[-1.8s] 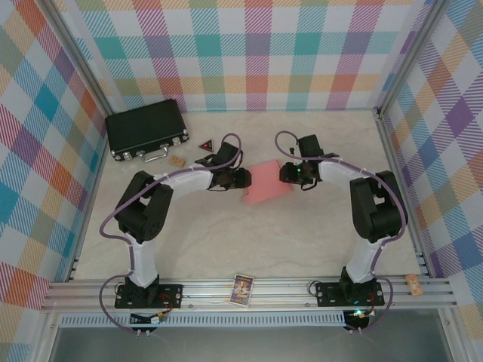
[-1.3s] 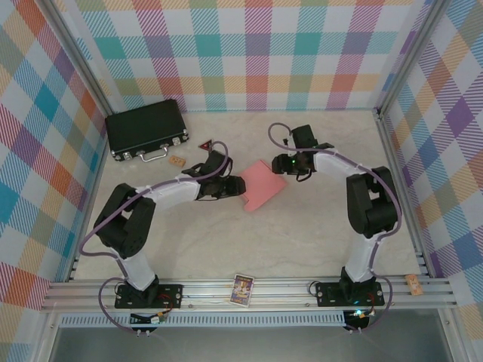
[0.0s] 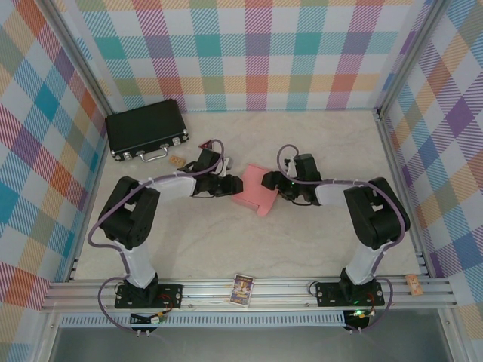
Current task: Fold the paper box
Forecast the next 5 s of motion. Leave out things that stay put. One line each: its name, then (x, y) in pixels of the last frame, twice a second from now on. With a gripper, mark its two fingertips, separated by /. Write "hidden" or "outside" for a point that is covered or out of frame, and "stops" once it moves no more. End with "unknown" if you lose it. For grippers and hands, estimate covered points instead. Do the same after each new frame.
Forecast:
pink paper box: (257, 189) (256, 188) (256, 187) (256, 187) (255, 186) (253, 184) (251, 181) (251, 178) stops
robot's left gripper: (235, 190)/(242, 189) (231, 186)/(240, 185) (236, 186)/(242, 185) (237, 186)/(242, 185) (236, 186)/(241, 184) (236, 185)/(241, 184) (237, 183)/(241, 180) (241, 188)/(245, 185) (237, 187)/(241, 184) (233, 185)/(237, 182) (237, 172)/(241, 169)
robot's right gripper: (262, 182)/(272, 189) (261, 182)/(271, 187) (262, 187)/(268, 190) (262, 187)/(266, 189) (262, 187)/(266, 190) (260, 186)/(264, 189) (256, 179)/(261, 181) (243, 167)/(248, 169) (247, 165)/(254, 167) (264, 156)/(271, 157) (265, 192)/(269, 193)

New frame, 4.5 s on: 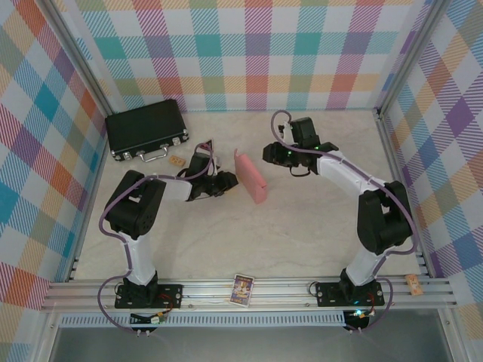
robot's left gripper: (233, 185)/(237, 182) (236, 172)/(241, 169) (244, 169)/(248, 166) (242, 163)/(247, 160) (237, 158)/(243, 156) (238, 158)/(244, 156) (240, 158)/(245, 156) (232, 152)/(242, 150) (232, 149)/(253, 155) (237, 159)/(257, 171) (246, 165)/(257, 175)
robot's right gripper: (264, 156)/(270, 157) (265, 191)/(269, 192) (250, 197)/(253, 198) (254, 197)/(260, 198) (259, 178)/(270, 183) (252, 170)/(261, 176) (253, 167)/(260, 173) (253, 167)/(261, 173) (267, 160)/(279, 166) (305, 173)/(317, 180) (306, 172)/(318, 180)

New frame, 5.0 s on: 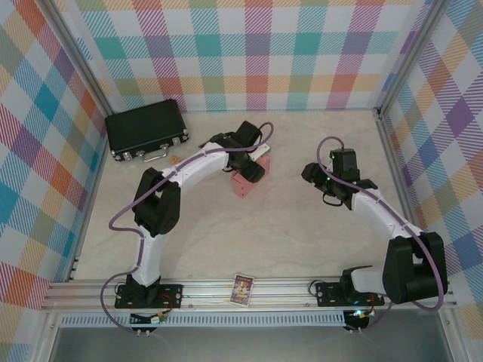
pink paper box: (251, 173) (256, 179) (258, 186) stops
robot's left gripper: (246, 165)/(257, 175) (254, 173)/(258, 182) (257, 180)/(258, 191) (260, 171)/(261, 187) (258, 159)/(263, 177) (210, 146)/(227, 149) (212, 169)/(228, 164) (226, 179)/(238, 175) (228, 180)/(238, 177) stops
robot's right gripper: (306, 172)/(318, 180) (311, 174)/(323, 182) (309, 178)/(321, 185) (306, 175)/(318, 182) (303, 166)/(316, 170) (291, 160)/(303, 162) (282, 166)/(293, 168) (280, 171)/(290, 173) (278, 175)/(288, 177) (278, 176)/(287, 177) (277, 177)/(284, 178)

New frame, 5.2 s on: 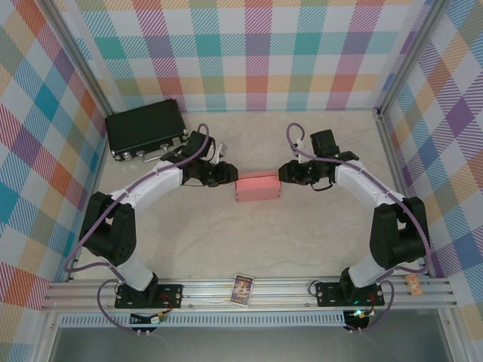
robot's left gripper: (231, 180)/(238, 179) (234, 180)/(239, 179) (234, 181)/(239, 180) (234, 181)/(238, 180) (234, 182)/(238, 181) (235, 183)/(237, 183) (235, 187)/(238, 187) (235, 189)/(239, 189) (234, 189)/(239, 189) (230, 178)/(241, 179) (227, 180)/(241, 179)

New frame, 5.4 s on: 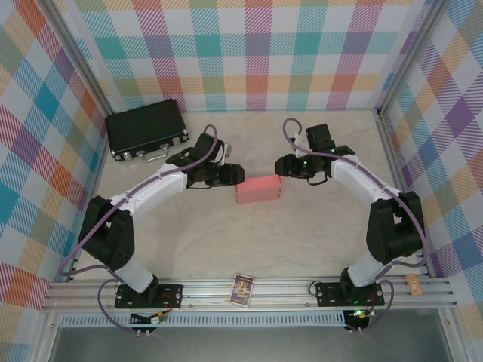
robot's left gripper: (228, 179)/(241, 177) (230, 180)/(241, 178) (232, 182)/(241, 180) (231, 185)/(241, 184) (230, 189)/(239, 188) (229, 189)/(239, 188) (224, 186)/(237, 185) (228, 187)/(238, 186) (231, 189)/(239, 188) (228, 204)/(235, 204) (212, 198)/(224, 198)
robot's right gripper: (276, 171)/(285, 172) (276, 174)/(283, 175) (275, 176)/(283, 178) (275, 179)/(283, 180) (276, 183)/(284, 184) (275, 182)/(284, 183) (275, 182)/(283, 183) (275, 183)/(283, 184) (275, 190)/(282, 190) (277, 206)/(285, 205) (292, 199)/(302, 199)

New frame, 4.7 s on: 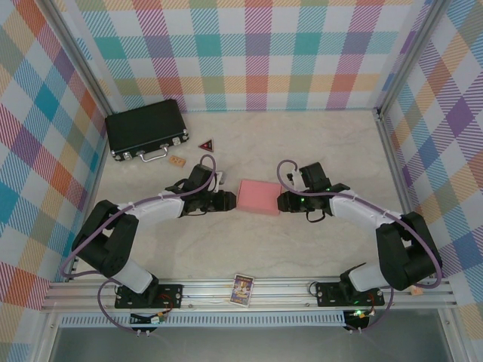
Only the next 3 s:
robot's left gripper: (226, 203)/(235, 203) (197, 188)/(211, 188) (155, 177)/(175, 175) (143, 180)/(170, 177) (149, 177)/(175, 175) (155, 180)/(180, 179) (154, 177)/(179, 176)
robot's right gripper: (280, 204)/(288, 204) (305, 191)/(316, 192) (332, 177)/(347, 181) (336, 173)/(353, 176) (328, 173)/(345, 174) (324, 176)/(342, 177) (321, 173)/(345, 173)

